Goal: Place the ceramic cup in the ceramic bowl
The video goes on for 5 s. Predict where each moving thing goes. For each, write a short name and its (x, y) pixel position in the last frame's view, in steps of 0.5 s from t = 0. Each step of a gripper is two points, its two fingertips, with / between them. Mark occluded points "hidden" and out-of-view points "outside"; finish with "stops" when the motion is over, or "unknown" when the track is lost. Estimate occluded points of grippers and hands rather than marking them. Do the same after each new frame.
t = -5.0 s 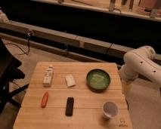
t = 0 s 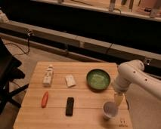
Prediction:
white cup: (110, 110) (111, 109) (111, 108) (112, 107) (112, 105) (113, 104) (114, 100) (116, 93) (115, 88) (114, 83) (112, 78)
robot's right gripper: (116, 105)/(111, 88) (116, 106)/(110, 89) (115, 106)/(110, 89) (115, 107)/(110, 90) (113, 104)/(110, 96) (112, 100)/(111, 96) (114, 94)/(113, 93) (115, 86)/(114, 85) (114, 82)/(114, 81) (113, 72)/(113, 71) (111, 74)/(111, 73)

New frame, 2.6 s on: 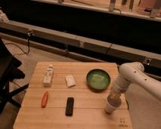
white cup: (113, 104) (114, 99) (116, 91) (115, 87) (114, 82) (112, 78) (110, 75) (109, 73) (107, 73) (105, 74) (104, 75)
robot's right gripper: (112, 97)/(112, 95) (114, 93)/(114, 92) (115, 86)/(114, 85) (114, 79)/(114, 78) (114, 72)/(113, 71) (111, 73)/(111, 72) (110, 70)/(109, 69) (107, 67)/(106, 66) (104, 69)/(103, 68) (102, 70)/(102, 69) (101, 70)/(101, 70)

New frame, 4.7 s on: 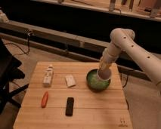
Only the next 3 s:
robot's right gripper: (102, 70)/(102, 69) (102, 71)/(101, 70) (101, 72)/(101, 71) (101, 72)/(100, 71) (101, 73)/(100, 70) (101, 74)/(99, 70) (103, 76)/(97, 67)

